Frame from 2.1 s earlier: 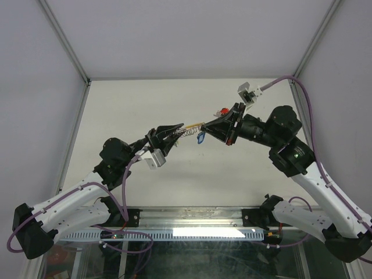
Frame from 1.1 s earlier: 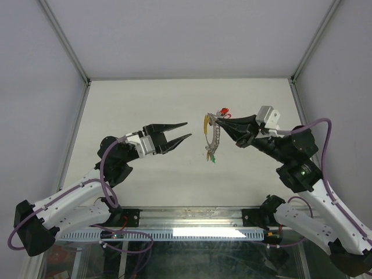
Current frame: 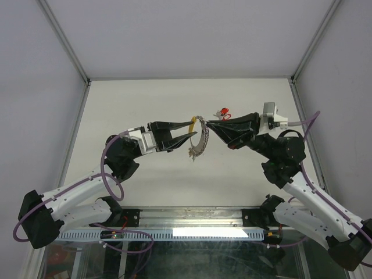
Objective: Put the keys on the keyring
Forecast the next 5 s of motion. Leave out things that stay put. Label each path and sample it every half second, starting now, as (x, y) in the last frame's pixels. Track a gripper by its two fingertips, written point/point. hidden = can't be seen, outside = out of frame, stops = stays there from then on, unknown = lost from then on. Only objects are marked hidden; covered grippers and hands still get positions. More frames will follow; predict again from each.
large metal keyring with yellow handle and tagged keys: (199, 136) (209, 118) (210, 123) (209, 133) (212, 144) (209, 149) (204, 151) (205, 153) (207, 155) (208, 157) (210, 156)
robot's left gripper: (194, 122)/(196, 130) (191, 115)/(198, 129) (194, 111)/(207, 126) (200, 118)/(209, 133) (198, 129)/(201, 138) (201, 135)/(203, 143) (207, 140)/(208, 148) (208, 140)/(209, 146) (208, 139)/(209, 149) (205, 141)/(206, 148) (209, 142)/(209, 148)
robot's right gripper: (208, 121)/(208, 121) (215, 103)/(215, 103) (215, 105)/(215, 105) (215, 113)/(215, 113) (215, 131)/(215, 131) (210, 137)/(210, 137) (210, 140)/(210, 140) (210, 142)/(210, 142) (210, 143)/(210, 143) stops

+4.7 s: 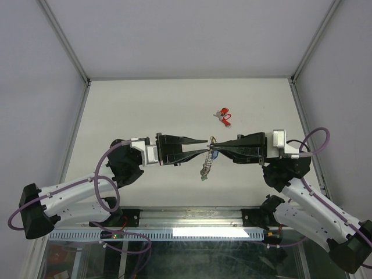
large metal keyring with yellow handle and tagged keys: (209, 158) (210, 155) (210, 156) (210, 156) (209, 156) (208, 159) (208, 177) (209, 180) stops
robot's left gripper: (208, 142)/(209, 149) (209, 143)/(209, 147) (211, 145)/(211, 146) (212, 144)/(212, 145) (211, 141)/(212, 142) (211, 140)/(211, 141) (210, 140)/(210, 141) (190, 119)/(195, 126) (190, 126)/(201, 136) (186, 127)/(197, 134) (193, 147)/(206, 155)
robot's right gripper: (211, 144)/(211, 144) (211, 145)/(211, 145) (211, 144)/(211, 144) (212, 148)/(212, 145) (212, 151)/(212, 150) (212, 144)/(215, 132) (210, 136)/(210, 136) (209, 140)/(217, 126) (207, 136)/(223, 132) (218, 139)/(234, 140) (221, 160)/(236, 162)

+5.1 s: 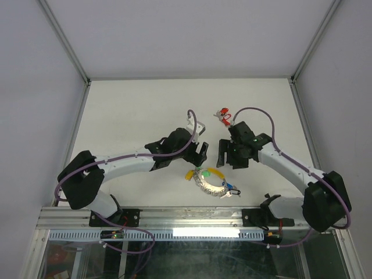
large metal keyring with yellow handle and tagged keys: (210, 181) (210, 181) (193, 165) (188, 161) (188, 161) (188, 161) (188, 161) (190, 160) (190, 160) hidden hidden
robot's left gripper: (191, 148)/(206, 157) (178, 135)/(195, 143) (171, 135)/(187, 144) (168, 137)/(185, 145) (168, 138)/(184, 145) (168, 139)/(184, 146) (171, 142)/(186, 150) (184, 150)/(197, 163) (190, 153)/(198, 171) (193, 158)/(195, 176) (192, 160)/(192, 176)
robot's right gripper: (218, 166)/(232, 167) (216, 179)/(225, 178) (202, 163)/(206, 161) (196, 155)/(205, 152) (195, 172)/(196, 172) (202, 172)/(203, 172) (209, 166)/(209, 166) (208, 161)/(210, 160) (217, 153)/(220, 153) (220, 154)/(222, 155) (221, 154)/(224, 155)

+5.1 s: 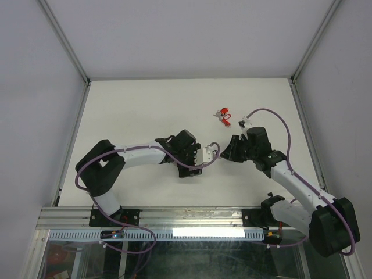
robot's left gripper: (192, 161)/(192, 177) (192, 166)/(192, 173) (192, 166)/(192, 173) (193, 170)/(193, 173) (194, 171)/(195, 173) (195, 169)/(195, 172) (194, 165)/(194, 172) (193, 166)/(193, 174) (192, 164)/(194, 176) (191, 160)/(193, 173) (193, 162)/(193, 169)
robot's right gripper: (221, 155)/(224, 155) (221, 155)/(224, 155) (222, 154)/(225, 154) (215, 162)/(221, 166) (205, 169)/(210, 174) (201, 165)/(206, 169) (204, 164)/(210, 166) (201, 166)/(204, 167) (203, 163)/(203, 163) stops

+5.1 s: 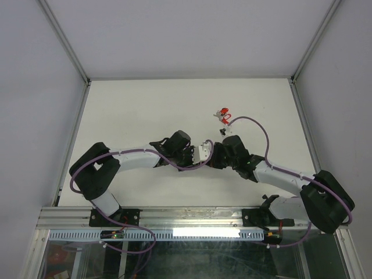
large metal keyring with yellow handle and tagged keys: hidden hidden (199, 133) (194, 131) (191, 131) (192, 142) stops
robot's left gripper: (193, 163)/(193, 168) (194, 162)/(195, 167) (200, 141)/(201, 146) (194, 127)/(197, 133) (194, 135)/(196, 142) (196, 145)/(197, 152) stops
robot's right gripper: (202, 162)/(202, 162) (205, 154)/(212, 155) (221, 139)/(229, 138) (222, 131)/(230, 124) (219, 144)/(223, 133) (210, 140)/(213, 129) (205, 153)/(205, 150) (198, 162)/(198, 153) (195, 154)/(195, 147) stops

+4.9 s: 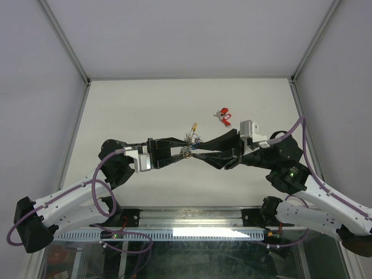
robot's left gripper: (196, 146)/(196, 153) (196, 146)/(196, 153) (196, 146)/(196, 153) (196, 147)/(197, 154) (197, 147)/(197, 155) (198, 148)/(198, 155) (198, 148)/(198, 155) (197, 147)/(198, 154) (197, 143)/(197, 150) (197, 139)/(198, 145) (186, 140)/(188, 156)
robot's right gripper: (193, 153)/(194, 146) (194, 153)/(194, 145) (193, 152)/(194, 144) (191, 148)/(192, 145) (192, 144)/(192, 144) (191, 144)/(191, 144) (191, 147)/(191, 147) (191, 148)/(191, 148) (192, 142)/(192, 142) (195, 137)/(195, 137) (207, 142)/(207, 142)

